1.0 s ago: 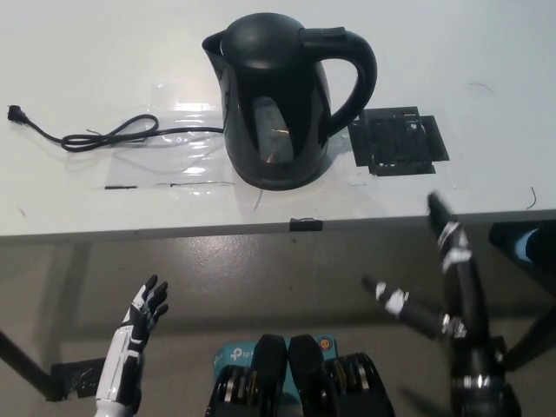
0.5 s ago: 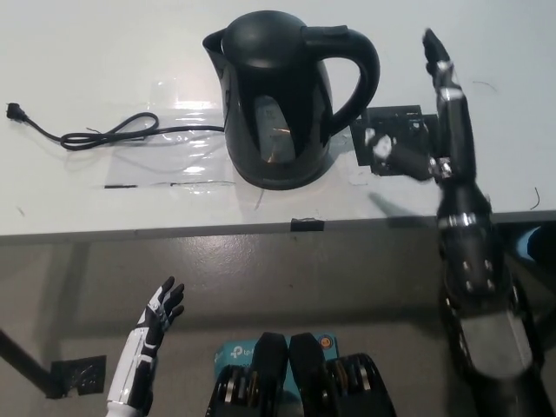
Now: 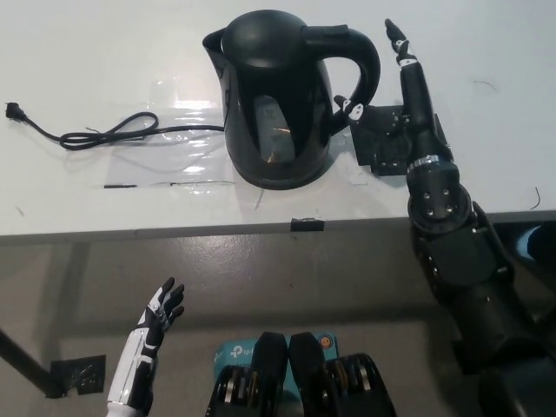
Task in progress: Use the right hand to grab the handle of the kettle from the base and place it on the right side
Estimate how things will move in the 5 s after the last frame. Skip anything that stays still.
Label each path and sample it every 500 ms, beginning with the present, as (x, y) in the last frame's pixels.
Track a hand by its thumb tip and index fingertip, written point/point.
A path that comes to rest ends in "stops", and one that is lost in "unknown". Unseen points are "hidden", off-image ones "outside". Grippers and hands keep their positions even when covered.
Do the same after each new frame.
black electric kettle: (283, 97) (283, 97) (283, 97) (284, 96) (287, 80) (310, 48) (367, 20) (423, 50) (419, 69) (396, 72) (396, 72)
left hand: (150, 308)/(172, 279) (150, 308)/(173, 279) (152, 310)/(175, 280) (152, 311)/(175, 281) (152, 311)/(175, 280) (151, 312)/(174, 281) (150, 312)/(173, 281) (148, 312)/(171, 282) (146, 313)/(168, 282) (143, 314)/(165, 283) (137, 318)/(159, 288)
right hand: (336, 97)/(387, 20) (339, 100)/(388, 26) (336, 58)/(389, 0) (349, 50)/(359, 7) (349, 40)/(353, 2) (376, 15)/(397, 0) (433, 2)/(468, 0) (485, 26)/(510, 3) (479, 55)/(504, 22) (442, 93)/(491, 41) (446, 118)/(521, 48)

